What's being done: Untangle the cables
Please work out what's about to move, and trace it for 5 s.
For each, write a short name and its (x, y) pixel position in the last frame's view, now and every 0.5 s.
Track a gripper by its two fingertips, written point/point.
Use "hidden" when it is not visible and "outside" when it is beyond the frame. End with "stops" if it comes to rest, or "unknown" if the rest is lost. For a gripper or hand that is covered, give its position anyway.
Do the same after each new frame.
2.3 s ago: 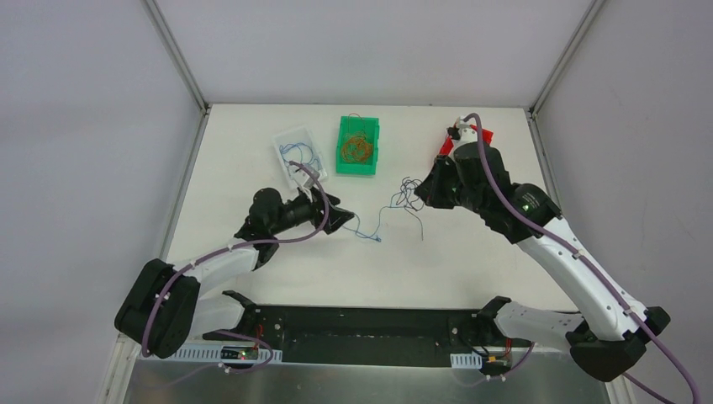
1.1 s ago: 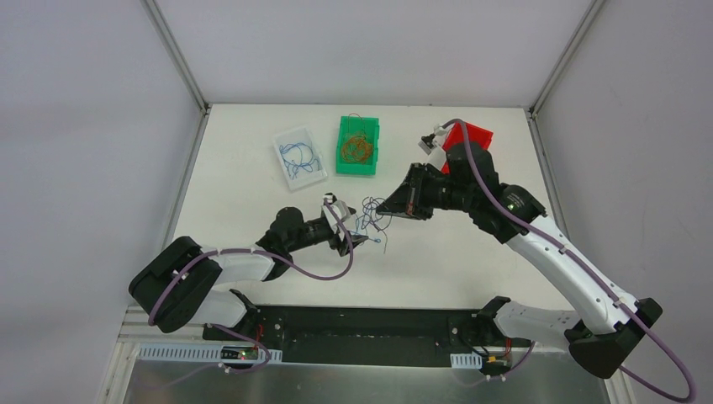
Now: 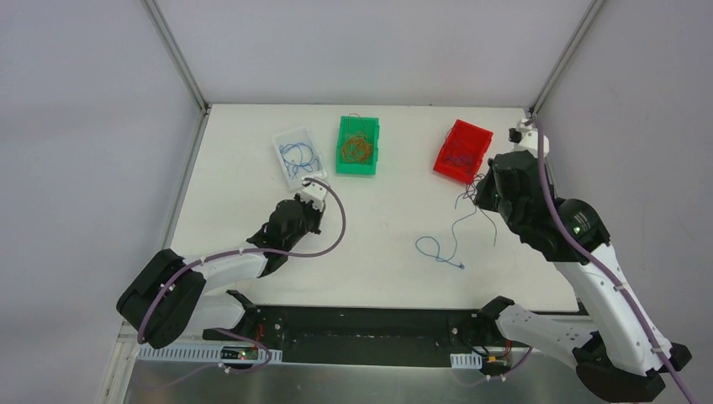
blue cable: (444, 240) (425, 232) (402, 222) (401, 221) (391, 217) (386, 217) (380, 224) (384, 228) stops
dark purple cable: (475, 200) (443, 192) (414, 174) (408, 168) (408, 167) (426, 169) (448, 180) (456, 173) (458, 154) (473, 115) (482, 99)
robot's left gripper: (325, 205)/(325, 205) (337, 199)/(352, 215) (382, 197)/(393, 217) (391, 196)/(402, 214) (406, 201)/(410, 209) (387, 209)/(387, 210) (370, 215)/(371, 216) (372, 216)/(375, 220) (361, 206)/(377, 224) (341, 203)/(365, 223) (330, 194)/(357, 212)
robot's right gripper: (481, 184)/(481, 184) (445, 173)/(445, 173) (417, 162)/(417, 162) (413, 155)/(413, 155) (413, 154)/(413, 154) (448, 152)/(448, 152) (463, 171)/(463, 171) (457, 174)/(457, 174) (467, 138)/(467, 138) (486, 102)/(486, 102) (489, 87)/(489, 87)

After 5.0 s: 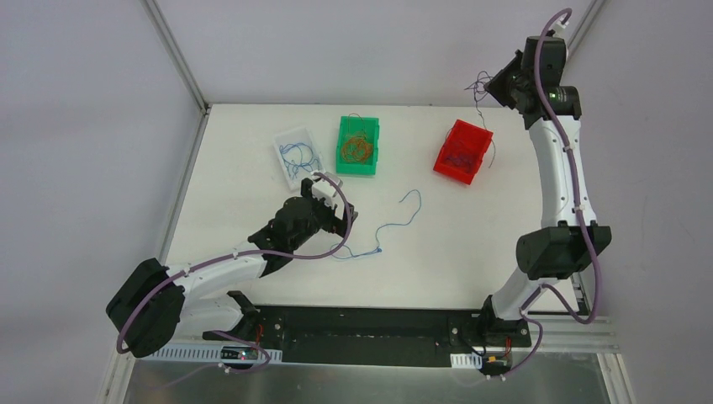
dark purple cable: (482, 98) (478, 110) (488, 70) (483, 66) (474, 96) (468, 127) (463, 152) stops
robot's left gripper: (330, 194)/(357, 211) (329, 195)/(356, 212) (329, 195)/(356, 212) (329, 195)/(356, 212) (328, 195)/(355, 212) (328, 195)/(355, 212) (329, 195)/(355, 213) (328, 196)/(355, 214) (324, 197)/(352, 213) (318, 200)/(348, 207) (326, 234)/(356, 229)
robot's right gripper: (489, 86)/(489, 86) (484, 104)/(484, 104) (499, 64)/(499, 64) (492, 59)/(492, 59) (483, 93)/(483, 93) (479, 122)/(479, 122) (473, 153)/(473, 153) (468, 156)/(470, 157) (461, 124)/(484, 139) (438, 154)/(466, 167) (405, 182)/(433, 191)

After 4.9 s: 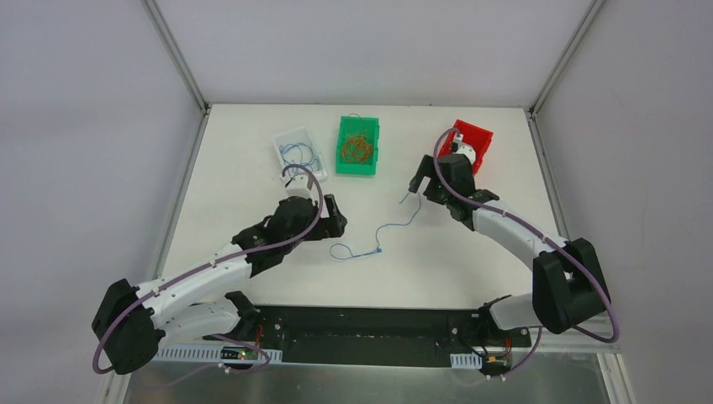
blue cable: (381, 230) (381, 230) (379, 231) (366, 242) (355, 251) (355, 251) (357, 251) (359, 250) (361, 248) stops
robot's left gripper: (317, 221)/(346, 220) (326, 261)/(355, 247) (334, 259)/(359, 243) (338, 254)/(357, 238) (322, 262)/(349, 244) (329, 271)/(357, 254) (337, 260)/(361, 240) (338, 252)/(363, 233) stops
robot's right gripper: (412, 181)/(440, 192) (404, 182)/(431, 193) (398, 188)/(423, 200) (366, 202)/(384, 212) (358, 210)/(374, 220) (357, 210)/(374, 220) (347, 213)/(362, 226) (342, 218)/(357, 231) (347, 211)/(362, 225) (374, 196)/(390, 210) (414, 215)/(416, 217)

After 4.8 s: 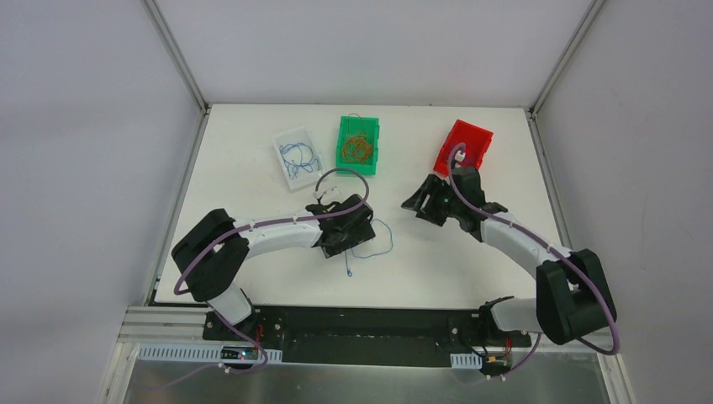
blue cable: (363, 246) (364, 245) (365, 241) (367, 238) (372, 233) (374, 231) (375, 230) (376, 230) (379, 228) (384, 226) (356, 207)
robot's left gripper: (339, 248)/(367, 236) (340, 246)/(369, 237) (343, 243)/(373, 235) (352, 237)/(382, 230) (357, 228)/(378, 223) (356, 224)/(384, 221) (353, 221)/(384, 219) (364, 225)/(395, 228) (376, 223)/(390, 225) (382, 223)/(382, 223) (350, 191)/(350, 191)
robot's right gripper: (403, 205)/(416, 213) (403, 237)/(403, 237) (386, 245)/(386, 245) (404, 240)/(404, 240) (423, 236)/(423, 236) (438, 226)/(438, 226) stops

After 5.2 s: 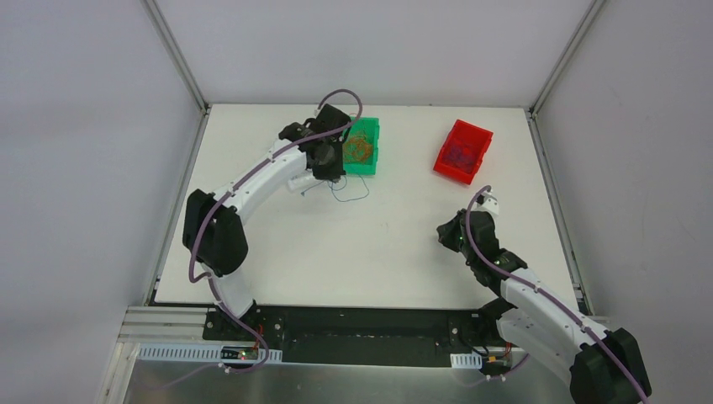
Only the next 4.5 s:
blue cable: (340, 187) (317, 141) (309, 158) (299, 163) stops
robot's left gripper: (337, 179)/(337, 179) (324, 136)/(324, 136) (304, 154)/(304, 154) (285, 155)/(285, 155) (296, 154)/(296, 154) (283, 151)/(301, 150) (267, 149)/(299, 142) (256, 195)/(286, 187) (236, 214)/(268, 207) (226, 210)/(257, 199)
robot's right gripper: (439, 228)/(439, 228) (437, 228)/(437, 228) (436, 230)/(436, 230) (434, 231)/(434, 231) (434, 231)/(434, 231) (434, 231)/(434, 231) (423, 223)/(446, 234) (432, 201)/(458, 209) (460, 199)/(490, 207) (466, 197)/(495, 207)

